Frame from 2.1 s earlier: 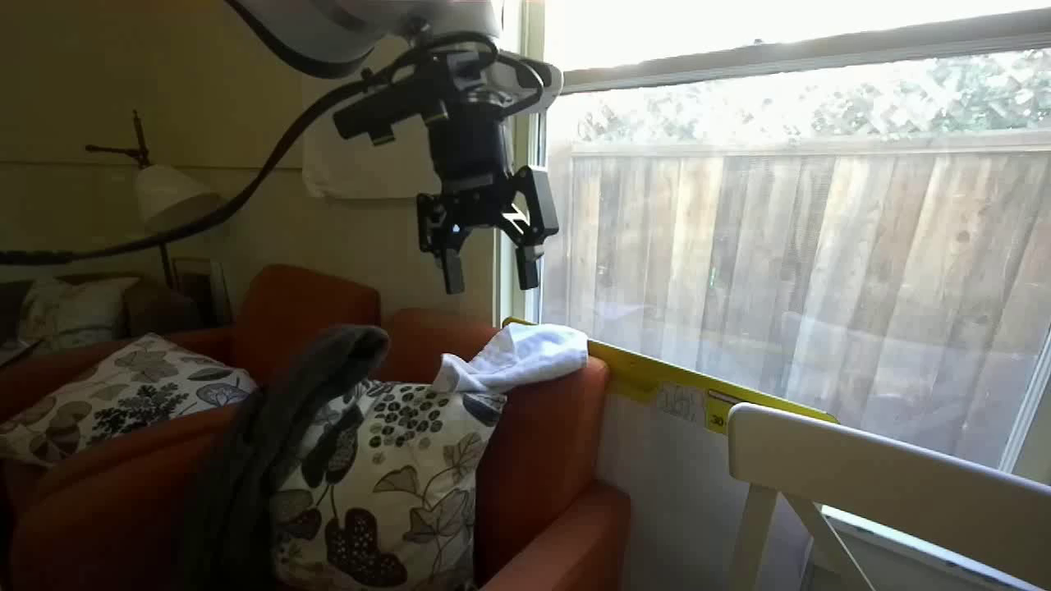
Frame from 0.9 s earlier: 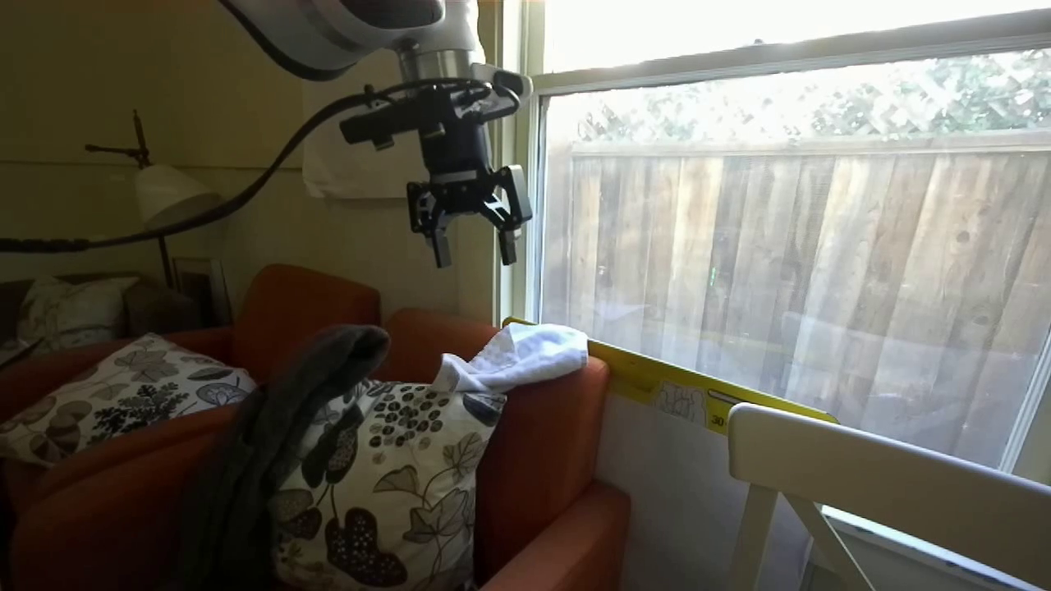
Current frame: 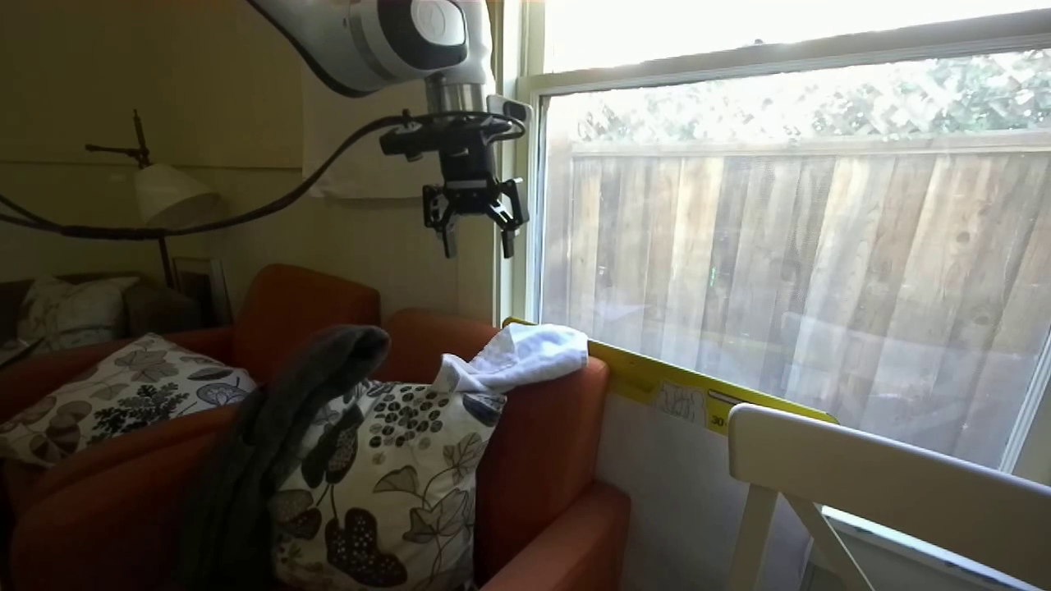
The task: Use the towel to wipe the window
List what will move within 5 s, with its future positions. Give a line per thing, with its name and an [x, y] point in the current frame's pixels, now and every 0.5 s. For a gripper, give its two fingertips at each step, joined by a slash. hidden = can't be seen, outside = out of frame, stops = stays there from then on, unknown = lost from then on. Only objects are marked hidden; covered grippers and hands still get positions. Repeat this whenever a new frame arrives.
white towel: [519, 358] [519, 358] [519, 358] [519, 358] [519, 358] [519, 358] [519, 358] [520, 357] [528, 345] [547, 295] [564, 229]
gripper: [509, 257]/[456, 257] [509, 257]/[456, 257] [512, 259]/[460, 260] [515, 303]/[469, 305] [527, 340]/[483, 341] [537, 335]/[495, 335] [554, 343]/[521, 345] [546, 347]/[535, 349] [553, 328]/[547, 328] [565, 270]/[560, 270] [584, 174]/[579, 173]

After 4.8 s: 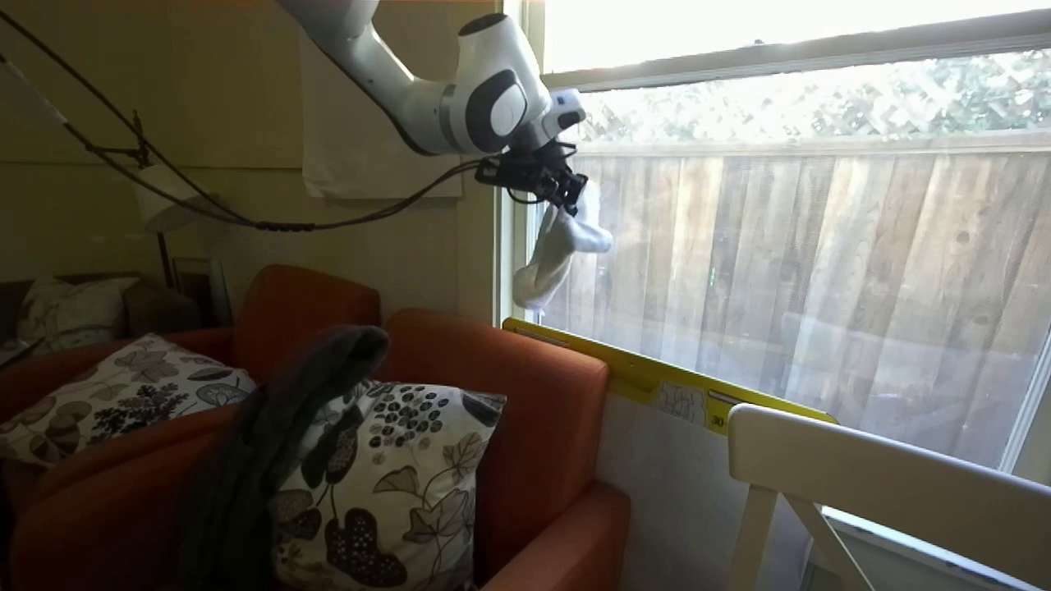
white towel: [558, 250] [574, 197] [590, 141] [610, 76] [598, 71] [586, 76] [589, 75] [617, 73] [615, 74] [568, 74] [654, 66]
gripper: [573, 215]/[568, 214] [597, 127]/[592, 125] [600, 115]/[595, 114] [631, 13]/[625, 13] [618, 15]/[612, 14] [607, 23]/[601, 23] [605, 29]/[600, 28] [670, 11]/[665, 11] [629, 36]/[624, 35] [586, 42]/[581, 41] [681, 12]/[676, 13]

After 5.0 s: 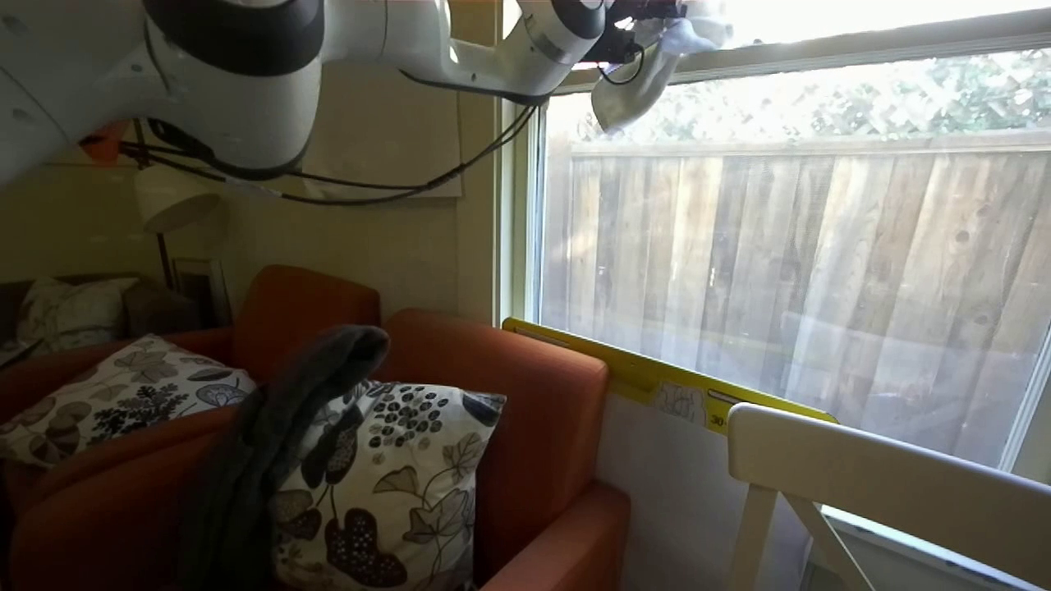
white towel: [654, 66] [635, 78] [587, 79] [610, 74] [675, 65] [645, 74] [622, 78] [619, 78] [616, 77] [622, 84] [630, 91]
gripper: [681, 12]/[676, 13] [658, 31]/[653, 32] [598, 46]/[593, 46] [620, 35]/[614, 36] outside [653, 32]/[647, 33] [598, 43]/[592, 43] [584, 38]/[578, 38] [642, 39]/[636, 40] [656, 38]/[649, 40] [656, 38]/[649, 39]

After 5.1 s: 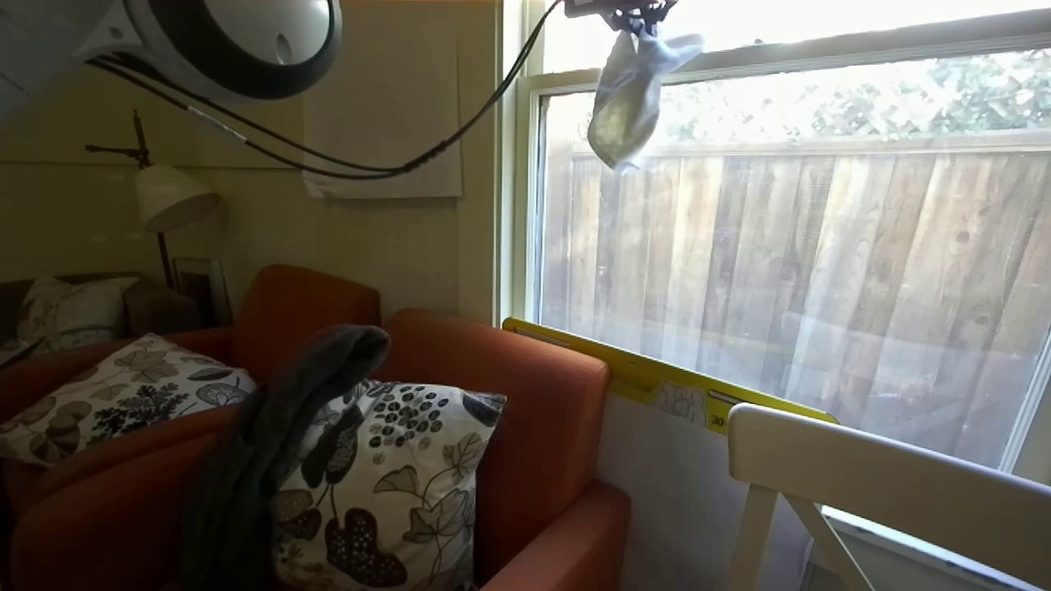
white towel: [632, 94] [620, 142] [605, 193] [574, 261] [557, 304] [548, 315] [531, 324] [525, 336] [536, 344] [547, 348] [547, 348]
gripper: [654, 39]/[646, 40] [639, 81]/[632, 81] [623, 145]/[615, 144] [596, 213]/[589, 211] [570, 263]/[564, 260] [567, 267]/[561, 263] [540, 274]/[534, 271] [539, 296]/[533, 294] [566, 316]/[560, 315] [608, 314]/[581, 313] [616, 251]/[566, 250]

